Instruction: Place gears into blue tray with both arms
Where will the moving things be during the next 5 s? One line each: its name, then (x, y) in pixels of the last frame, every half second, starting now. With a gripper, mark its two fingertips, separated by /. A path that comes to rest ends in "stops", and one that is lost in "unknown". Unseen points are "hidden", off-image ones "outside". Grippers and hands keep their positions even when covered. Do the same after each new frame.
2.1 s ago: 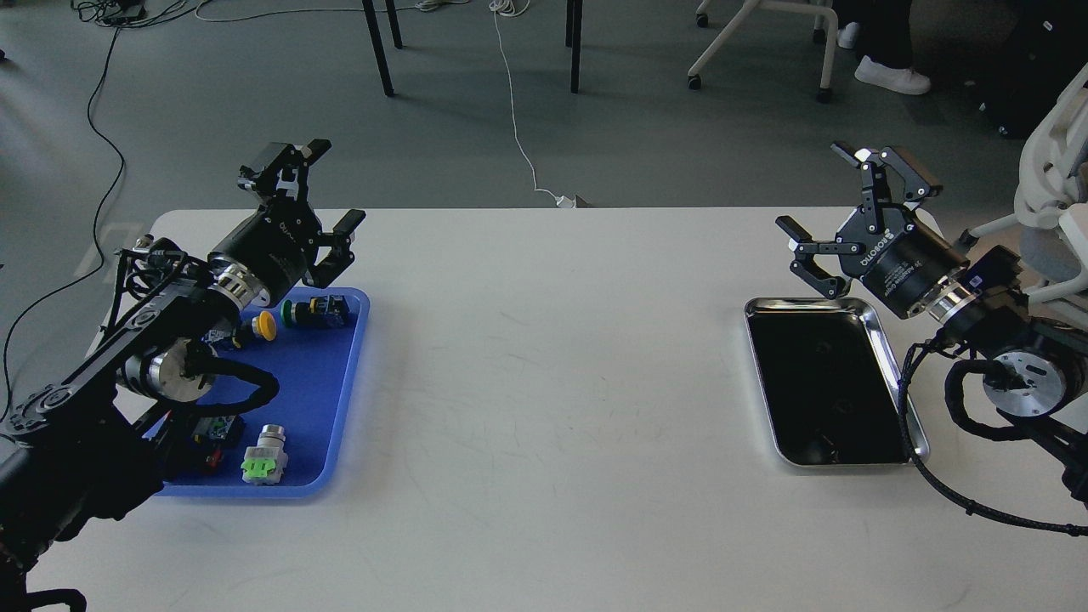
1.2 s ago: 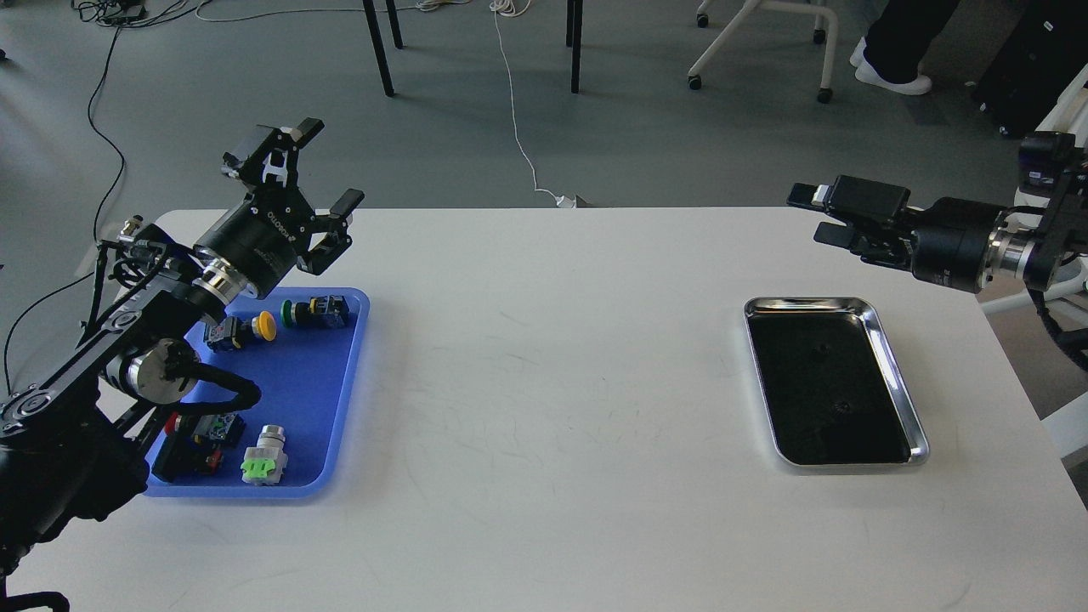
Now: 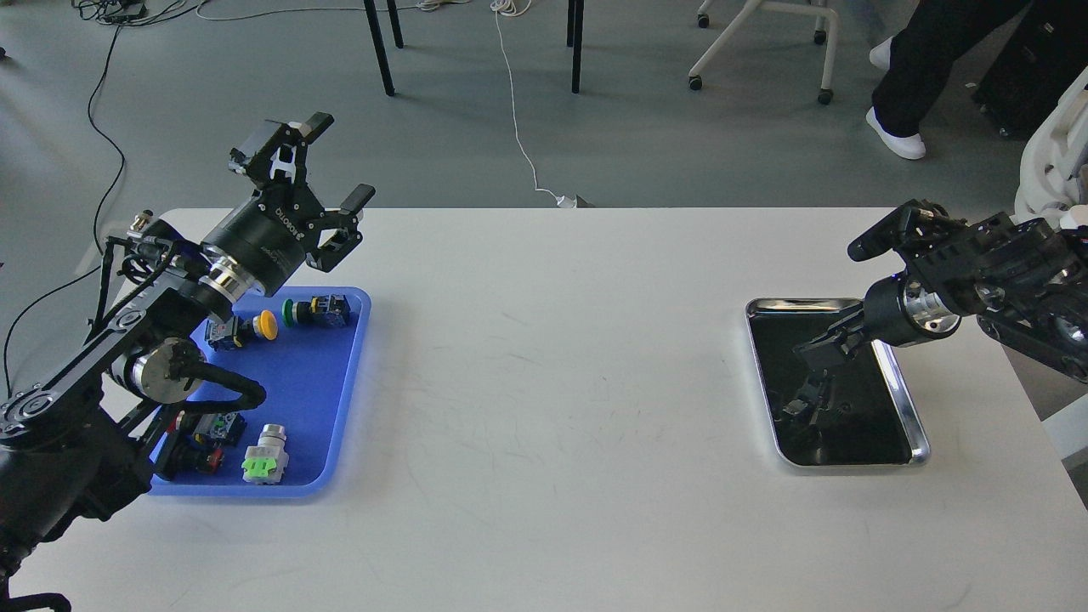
small black gear: hidden hidden hidden hidden (813, 355) (781, 339) (638, 315) (553, 382) (552, 408) (561, 423) hidden
robot's right gripper: (802, 354)/(843, 321) (806, 362)/(847, 332) (800, 366)/(836, 340) (797, 365)/(826, 345) (809, 360)/(821, 352) (792, 331)/(800, 325) (632, 310)/(638, 303) (554, 380)/(559, 371) (548, 416)/(554, 405) (556, 429)/(565, 415) (543, 435)/(570, 394)

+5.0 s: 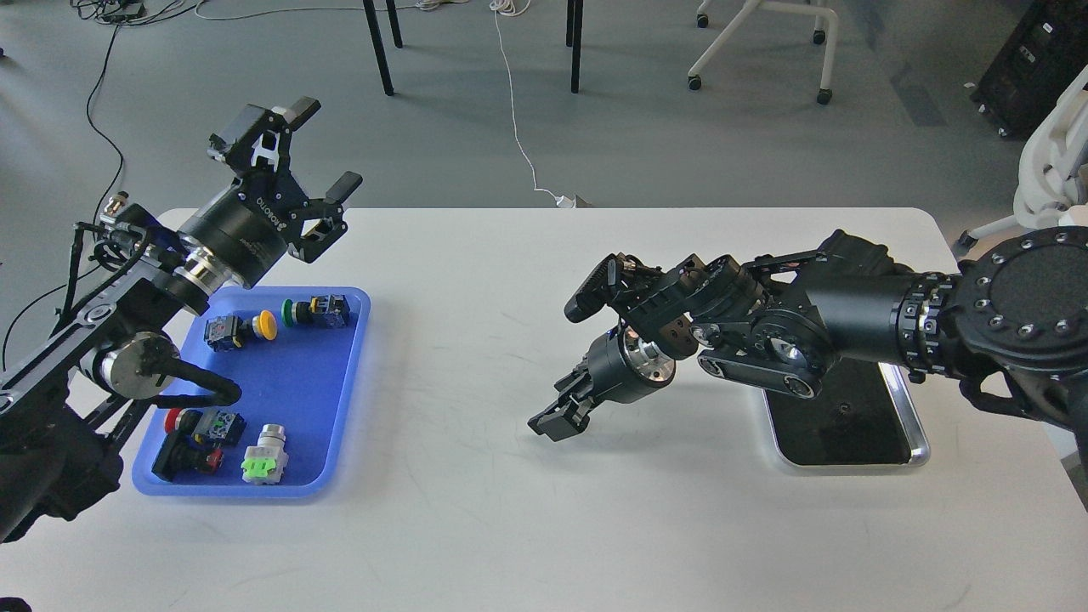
small black gear: hidden (563, 423) (563, 423) (563, 423) (563, 423) (563, 423) (563, 423) (563, 423) (563, 423) (489, 368) (411, 317)
robot's left gripper: (311, 105)/(353, 174) (306, 101)/(347, 169) (438, 165)/(440, 211) (582, 400)/(551, 345) (597, 444)/(572, 387) (579, 440)/(558, 391) (579, 440)/(562, 401) (578, 440)/(562, 404) (571, 429)/(568, 420) (573, 415)/(570, 409) (424, 318)/(420, 312)
robot's right gripper: (541, 434)/(569, 393) (599, 191)/(628, 228) (844, 160)/(796, 221) (961, 191)/(896, 246) (963, 192)/(898, 247) (963, 192)/(898, 247) (961, 194)/(896, 249) (962, 194)/(897, 249) (962, 198)/(898, 252) (961, 201)/(897, 255) (954, 202)/(890, 256)

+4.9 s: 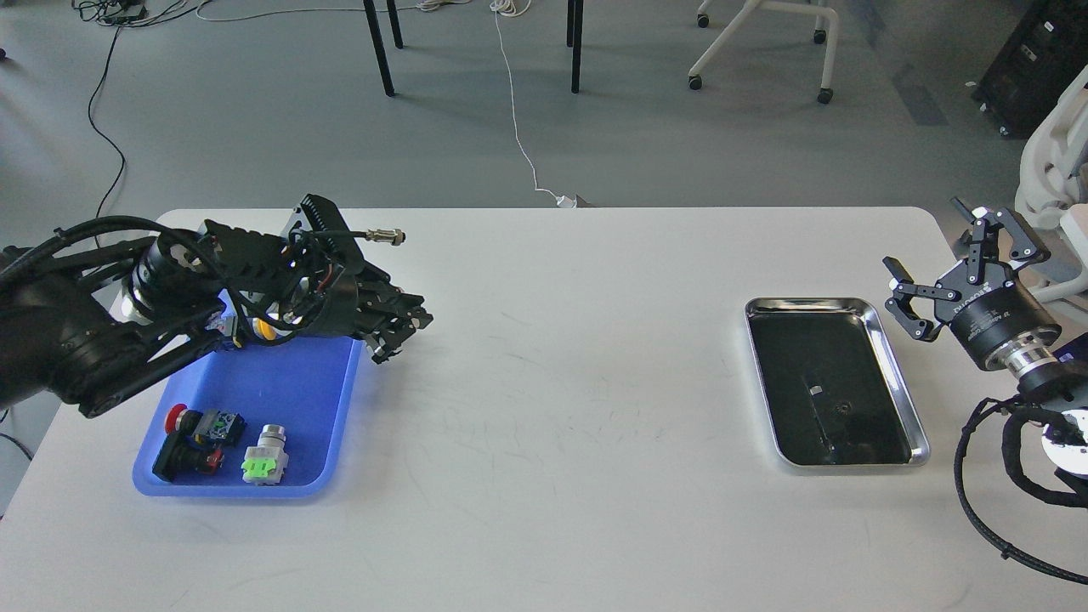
small black gear: (418, 315) (350, 341) (281, 367) (268, 373) stops
robot's left gripper: (448, 318)/(444, 311) (323, 349)/(318, 342) (288, 375)/(279, 366) (286, 388)/(252, 352) (373, 296)/(332, 258) (416, 141)/(416, 187) (325, 165)/(358, 223) stops
robot's right gripper: (955, 202)/(892, 256) (946, 205)/(883, 259) (945, 205)/(882, 259) (946, 205)/(883, 259) (946, 204)/(883, 258) (936, 203)/(876, 259) (840, 201)/(829, 261) (794, 325)/(841, 297) (839, 423)/(879, 382) (835, 426)/(868, 392) (833, 428)/(862, 398)

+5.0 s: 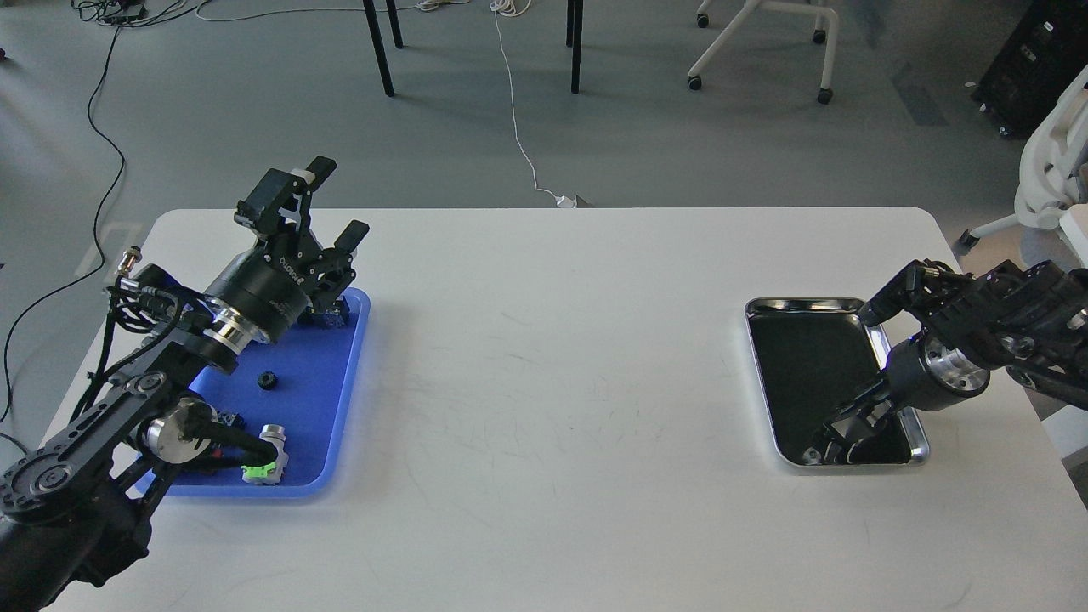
small black gear: (845, 408) (845, 408) (838, 416) (834, 417) (799, 359) (631, 376) (582, 403) (578, 405) stops
robot's left gripper: (325, 163)/(359, 222) (323, 163)/(357, 221) (322, 161)/(356, 220) (321, 160)/(356, 219) (324, 161)/(359, 220) (325, 160)/(360, 219) (324, 160)/(359, 219) (324, 161)/(359, 219) (323, 160)/(358, 219) (329, 164)/(364, 222) (343, 180)/(378, 237)
robot's right gripper: (833, 427)/(861, 398) (835, 427)/(857, 405) (834, 424)/(850, 409) (836, 419)/(843, 411) (790, 358)/(798, 350) (634, 377)/(640, 367) (580, 407)/(588, 395) (572, 423)/(593, 389) (551, 332)/(595, 309) (690, 156)/(687, 215) (872, 174)/(822, 233)

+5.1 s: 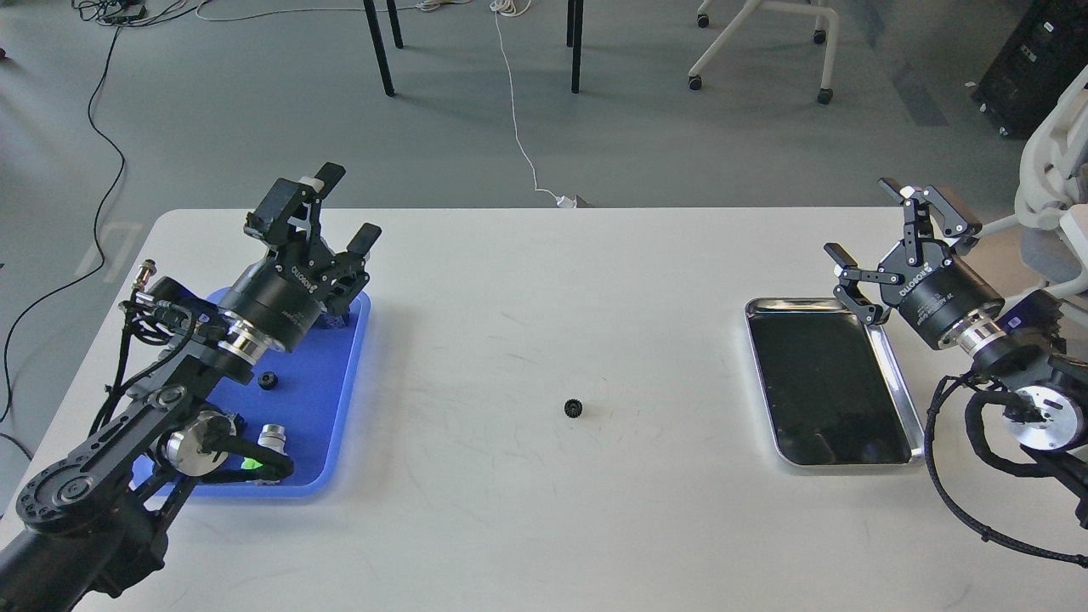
small black gear: (573, 408) (573, 408) (573, 408) (573, 408) (573, 408) (562, 404) (470, 370) (377, 336) (292, 379) (289, 391) (289, 396)
robot's left gripper: (334, 169)/(372, 226) (585, 340)/(547, 307) (614, 429)/(593, 376) (589, 427)/(570, 386) (588, 423)/(573, 390) (582, 417)/(578, 408) (563, 391)/(560, 382) (379, 342)/(375, 333) (303, 389)/(296, 379) (306, 408)/(281, 371) (329, 346)/(290, 304)
robot's right gripper: (881, 182)/(831, 241) (895, 198)/(844, 256) (897, 199)/(845, 257) (899, 201)/(848, 259) (899, 201)/(848, 259) (900, 201)/(848, 259) (899, 201)/(848, 259) (890, 203)/(840, 261) stops

